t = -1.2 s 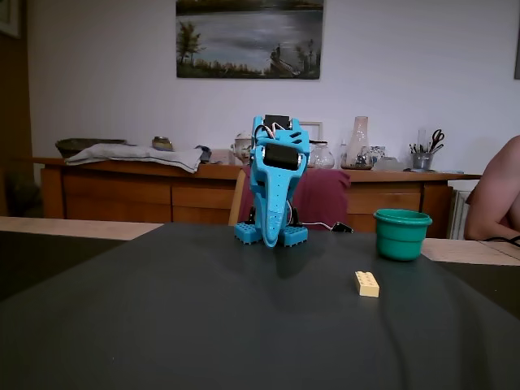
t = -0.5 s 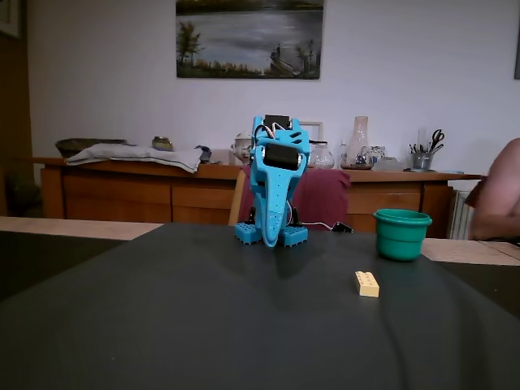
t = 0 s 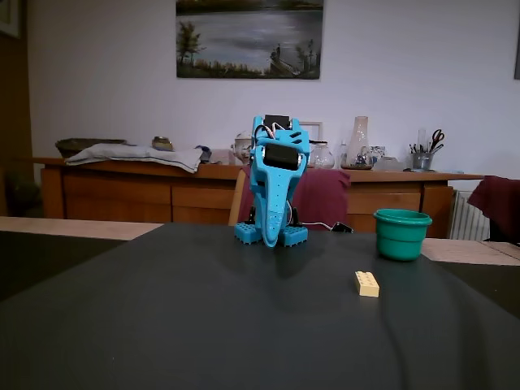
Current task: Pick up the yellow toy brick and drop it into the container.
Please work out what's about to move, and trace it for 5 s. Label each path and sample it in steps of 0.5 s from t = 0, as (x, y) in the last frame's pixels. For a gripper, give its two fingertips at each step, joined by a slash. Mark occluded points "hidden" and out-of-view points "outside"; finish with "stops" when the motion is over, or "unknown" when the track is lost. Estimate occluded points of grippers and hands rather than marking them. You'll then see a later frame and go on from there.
yellow toy brick: (366, 284) (366, 284) (366, 284) (366, 284) (366, 284) (366, 284) (366, 284) (366, 284) (366, 284) (367, 277) (372, 244)
gripper: (274, 243)/(274, 243) (274, 243)/(274, 243) (332, 193)/(332, 193) (350, 233)/(350, 233) (368, 239)/(368, 239) (374, 250)/(374, 250) (367, 272)/(377, 272) (357, 277)/(384, 277) (348, 284)/(375, 285) (346, 290)/(358, 291) (383, 220)/(393, 220)

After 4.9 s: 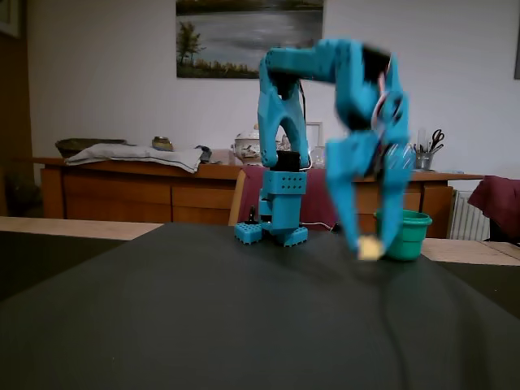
yellow toy brick: (369, 248) (382, 229) (396, 210) (409, 192) hidden hidden hidden hidden hidden hidden hidden
gripper: (363, 254)/(372, 255) (413, 181)/(420, 180) (403, 189)/(409, 189) (402, 196)/(407, 195) (402, 194)/(405, 194) (419, 91)/(420, 91) (307, 57)/(307, 57) (279, 103)/(279, 103) (254, 199)/(254, 199) (247, 242)/(247, 242) (252, 242)/(252, 242)

